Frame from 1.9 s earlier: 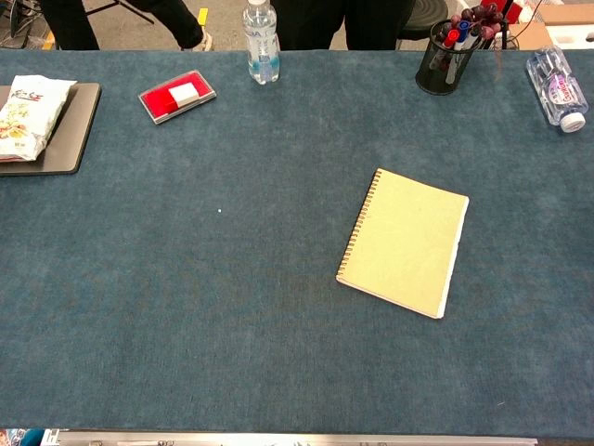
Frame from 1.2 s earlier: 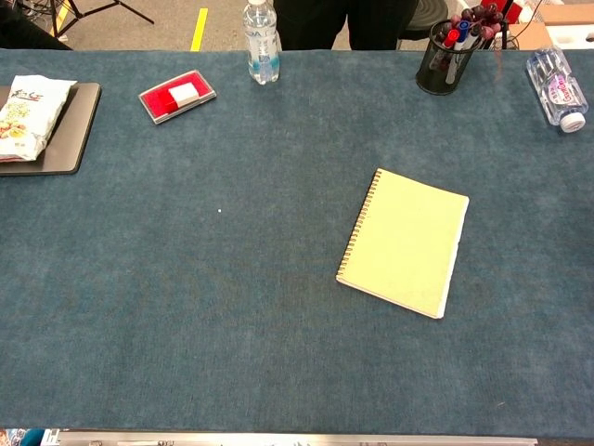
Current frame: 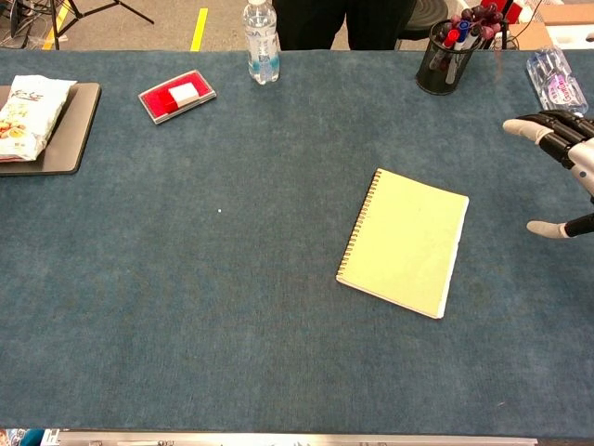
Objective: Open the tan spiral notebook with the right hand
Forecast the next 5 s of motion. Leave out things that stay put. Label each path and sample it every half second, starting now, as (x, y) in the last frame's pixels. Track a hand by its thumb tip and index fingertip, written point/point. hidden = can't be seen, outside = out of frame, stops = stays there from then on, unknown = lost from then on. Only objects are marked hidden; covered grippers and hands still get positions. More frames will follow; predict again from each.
tan spiral notebook: (405, 242) (405, 242) (405, 242) (402, 241) (398, 238) (391, 232) (389, 230) (389, 231) (389, 231) (391, 231) (402, 238)
right robot hand: (528, 226)/(505, 125) (492, 253)/(460, 164) (465, 264)/(432, 180) (451, 265)/(420, 180) (447, 259)/(418, 173) (440, 242)/(418, 162) (434, 237)/(411, 158) (434, 241)/(409, 165) (435, 243)/(414, 199) (439, 231)/(424, 213) (451, 229)/(438, 223)

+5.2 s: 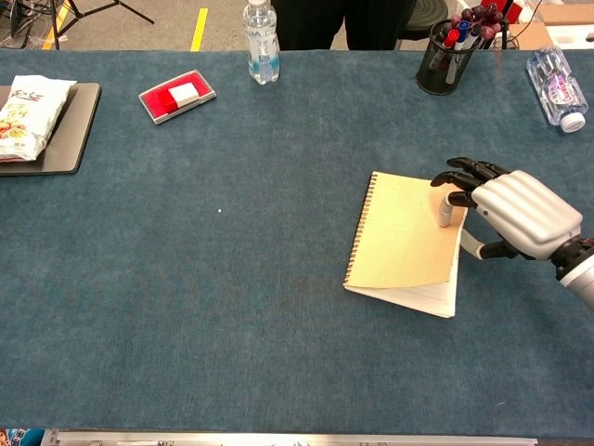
tan spiral notebook: (408, 242) (453, 257) (482, 264) (454, 257) (450, 254) (448, 253) (446, 251) (432, 245) (415, 243) (408, 244) (406, 245)
right robot hand: (458, 230)/(445, 225) (504, 234)/(489, 231) (529, 230)/(515, 230) (493, 222)/(479, 222) (480, 214)/(466, 215) (456, 203)/(443, 205) (423, 195)/(405, 181) (394, 197)/(348, 121) (367, 199)/(325, 120) (350, 201)/(311, 124) (344, 204)/(308, 128)

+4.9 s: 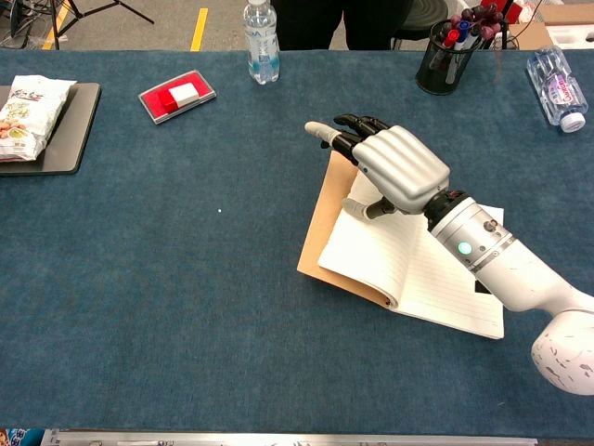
right robot hand: (343, 203)/(306, 126) (346, 202)/(311, 122) (349, 195)/(316, 107) (357, 194)/(324, 101) (361, 195)/(329, 102) (355, 203)/(326, 117) (355, 196)/(328, 110) (386, 170)/(363, 54) (462, 160)/(450, 26) (511, 167)/(504, 33) outside

